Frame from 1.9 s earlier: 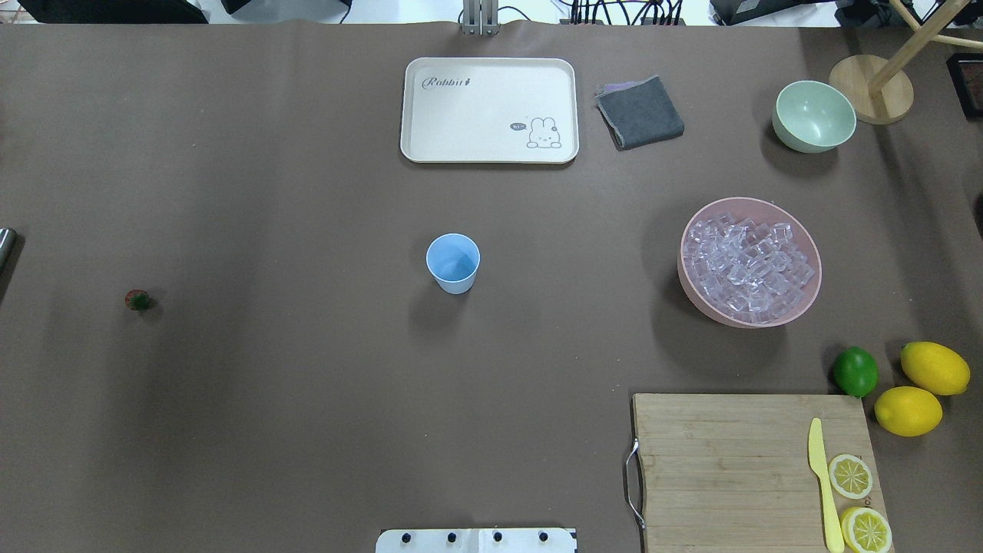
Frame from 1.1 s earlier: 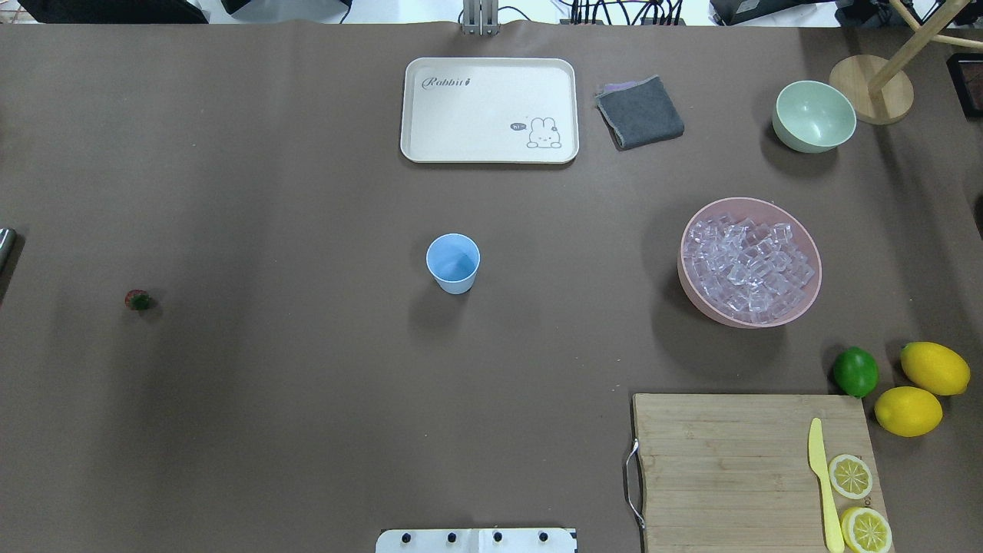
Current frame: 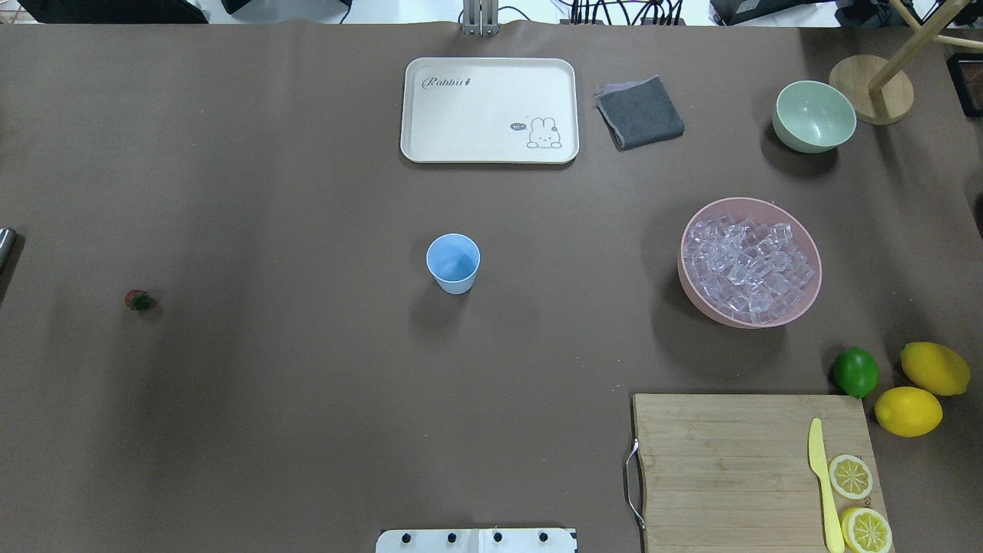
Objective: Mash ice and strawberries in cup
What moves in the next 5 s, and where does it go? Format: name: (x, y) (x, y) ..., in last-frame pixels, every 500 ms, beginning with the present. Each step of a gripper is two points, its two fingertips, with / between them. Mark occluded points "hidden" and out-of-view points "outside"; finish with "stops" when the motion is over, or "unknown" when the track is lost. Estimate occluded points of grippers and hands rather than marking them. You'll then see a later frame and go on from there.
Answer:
robot's right gripper: outside (898, 185)/(953, 163) (802, 201)/(865, 193) (728, 220)/(793, 226) (719, 227)/(779, 244) (712, 247)/(767, 272) (719, 261)/(771, 289) (710, 268)/(759, 297) (693, 262)/(738, 290) (700, 261)/(739, 287) (703, 264)/(737, 287)

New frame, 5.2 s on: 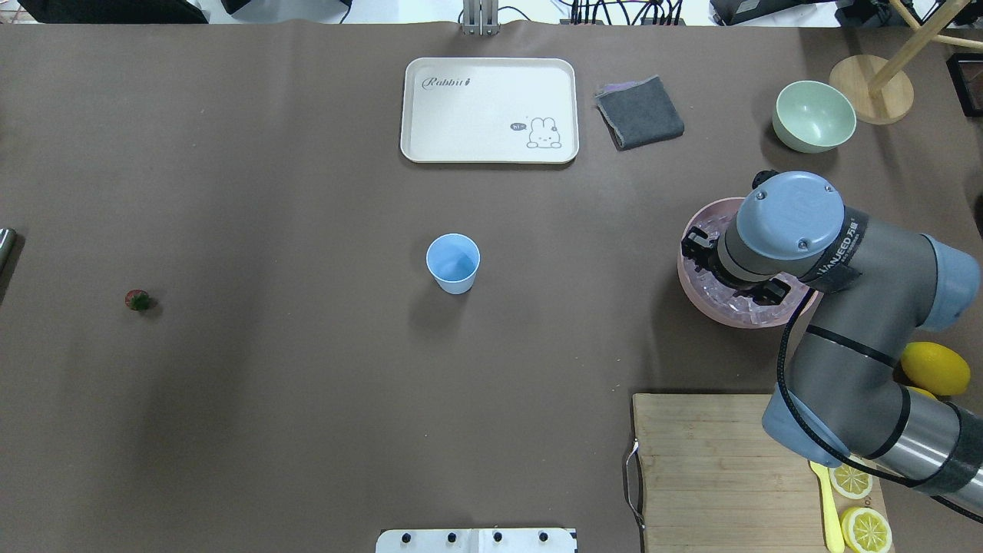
clear ice cube: hidden hidden hidden hidden hidden hidden (582, 229) (548, 222) (494, 218) (457, 224) hidden
robot's right gripper: (702, 266)/(736, 289) (700, 271)/(734, 293) (703, 276)/(730, 294) (711, 281)/(727, 291) (715, 266)/(732, 277) (679, 240)/(697, 250) (599, 224)/(617, 232) (538, 209)/(557, 217) (482, 196)/(499, 204) (445, 205)/(462, 213) (446, 225)/(463, 233)

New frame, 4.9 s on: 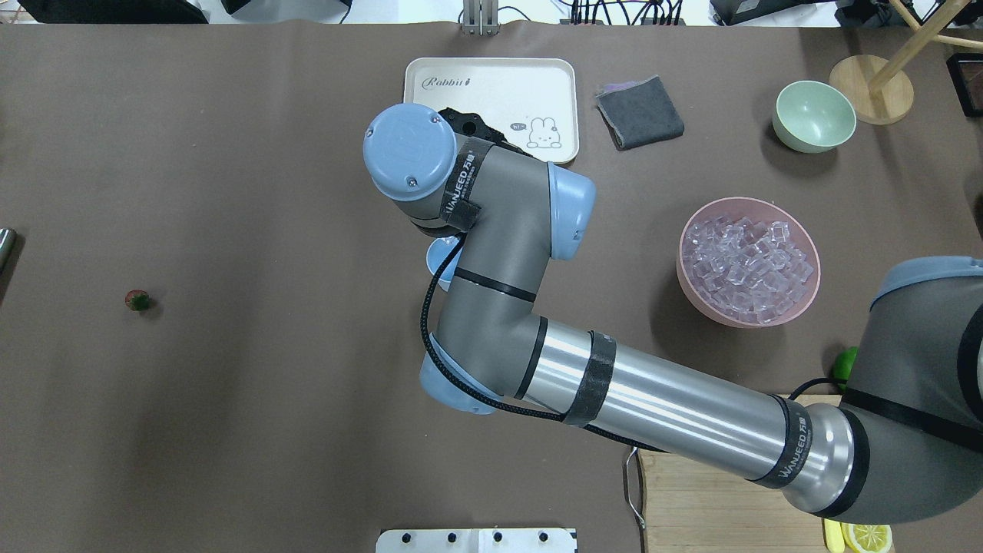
robot's right gripper: (446, 223)/(463, 231) (448, 229)/(467, 238) (446, 227)/(493, 248) (519, 225)/(579, 244) (627, 243)/(690, 248) (702, 265)/(766, 258) (729, 283)/(790, 272) (730, 299)/(777, 290) (743, 301)/(769, 296) stops

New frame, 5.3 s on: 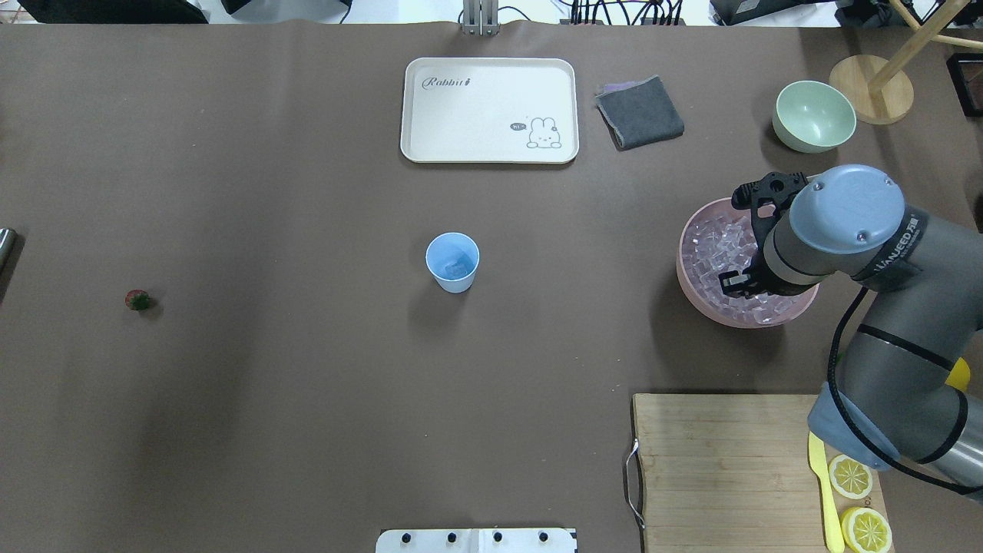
clear ice cube: hidden hidden (573, 247) hidden hidden hidden hidden (447, 267) stops
robot's right gripper: (747, 291)/(766, 288) (721, 260)/(740, 257) (620, 246)/(638, 246) (498, 237)/(516, 240) (439, 235)/(456, 239) (437, 242)/(457, 245) (483, 238)/(543, 244) (603, 236)/(663, 237) (684, 258)/(742, 256) (715, 273)/(768, 270) (721, 275)/(766, 273)

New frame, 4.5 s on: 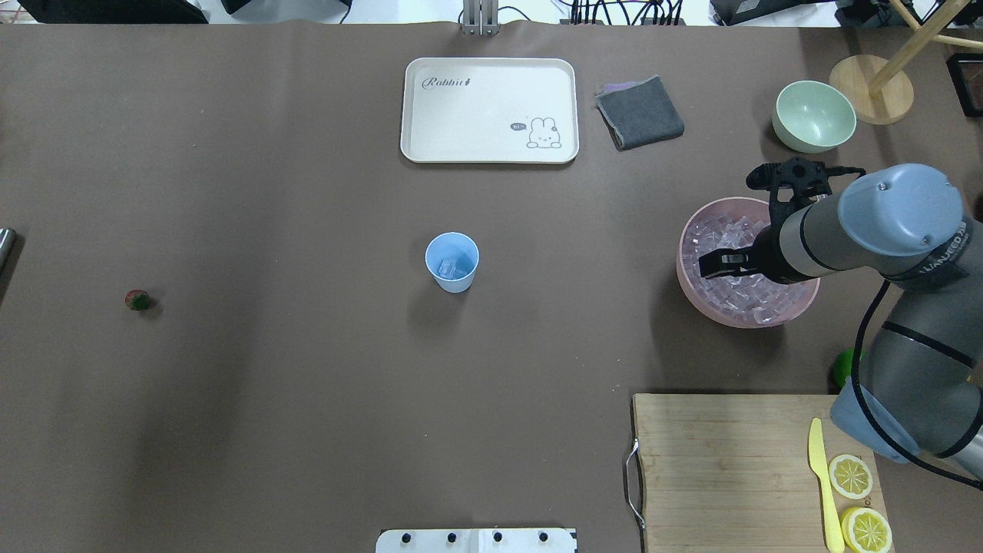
clear ice cube: (722, 278) (722, 278) (722, 278) (722, 278) (711, 269) (655, 244) (570, 238) hidden hidden hidden (450, 273)
robot's right gripper: (715, 274)/(769, 271) (721, 275)/(765, 273) (719, 275)/(750, 273) (725, 276)/(740, 275) (722, 258)/(737, 257) (669, 228)/(684, 229) (562, 234)/(578, 236) (462, 245)/(478, 249) (440, 250)/(455, 254) (434, 241)/(465, 249) (456, 223)/(517, 236)

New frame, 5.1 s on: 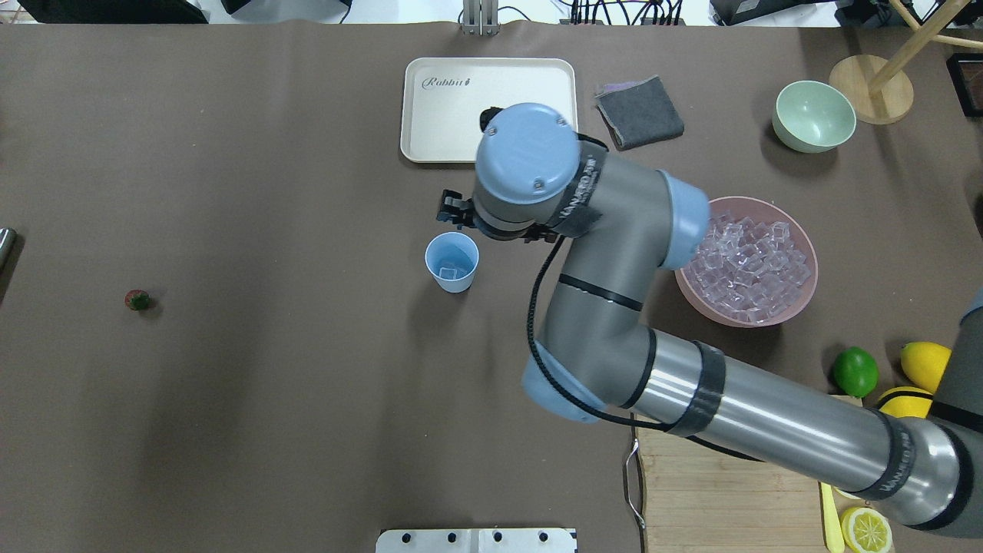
red strawberry: (138, 301) (138, 301) (138, 301) (138, 301) (138, 301) (138, 301) (138, 301) (138, 301) (138, 301) (150, 294) (212, 253)
robot's left gripper: outside outside (59, 259)/(111, 267) (105, 267)/(155, 276) (112, 277)/(153, 285) (119, 282)/(158, 289) (122, 286)/(156, 293) (129, 295)/(153, 299) (135, 295)/(154, 299) (151, 286)/(171, 290) (213, 245)/(235, 249)
robot's right gripper: (470, 220)/(531, 232) (608, 194)/(671, 197) (746, 180)/(809, 177) (914, 187)/(973, 174) outside outside outside outside outside outside outside

